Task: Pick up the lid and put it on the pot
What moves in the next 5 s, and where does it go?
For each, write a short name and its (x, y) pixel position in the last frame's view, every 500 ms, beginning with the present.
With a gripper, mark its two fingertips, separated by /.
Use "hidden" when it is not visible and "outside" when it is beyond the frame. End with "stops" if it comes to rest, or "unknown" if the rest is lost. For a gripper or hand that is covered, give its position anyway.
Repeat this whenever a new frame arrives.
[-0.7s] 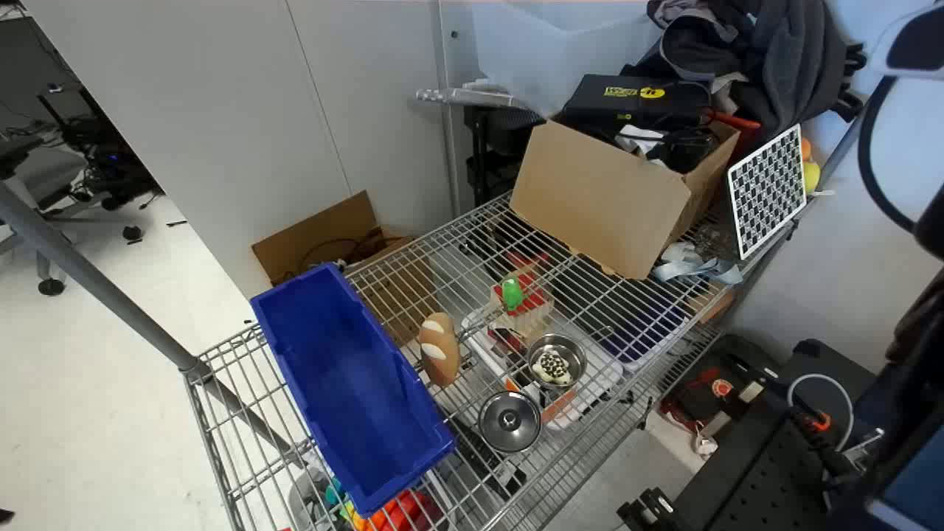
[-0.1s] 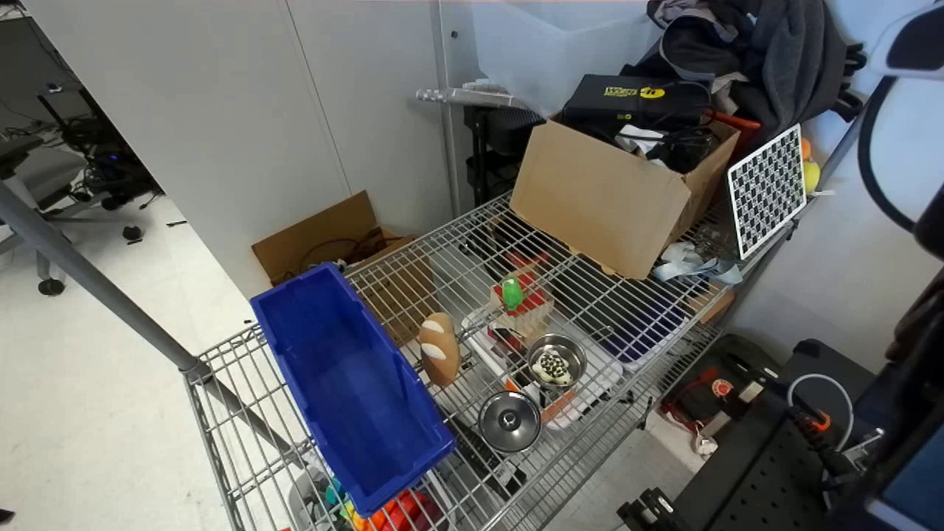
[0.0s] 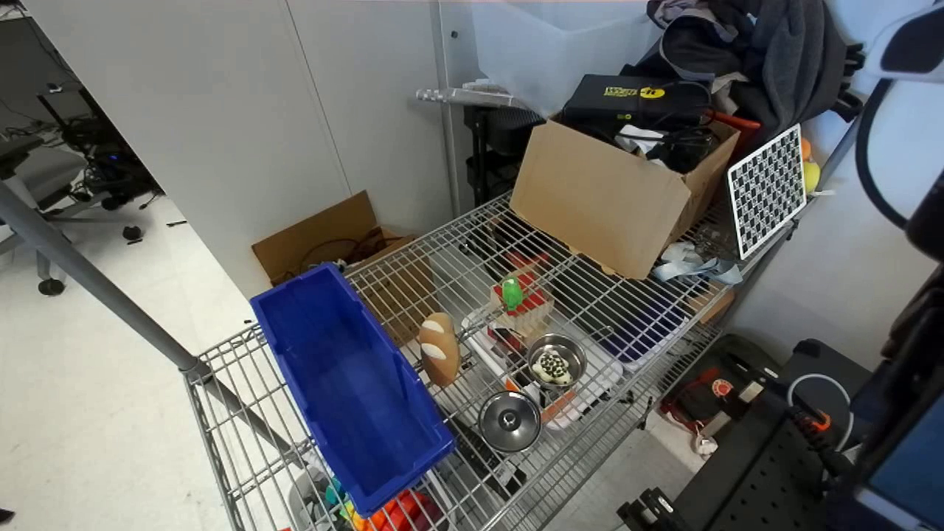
round metal lid: (510, 422) (510, 422) (510, 422) hidden hidden hidden hidden hidden hidden (542, 350) (557, 354)
gripper: (872, 416)/(848, 516) (692, 353)/(632, 397) (564, 368)/(506, 402) (530, 394)/(480, 425) (525, 401)/(478, 432) (526, 399)/(481, 430) (515, 410)/(492, 426) (505, 411)/(495, 418) (499, 373)/(488, 379) (552, 337)/(540, 342) (574, 345)/(563, 349)

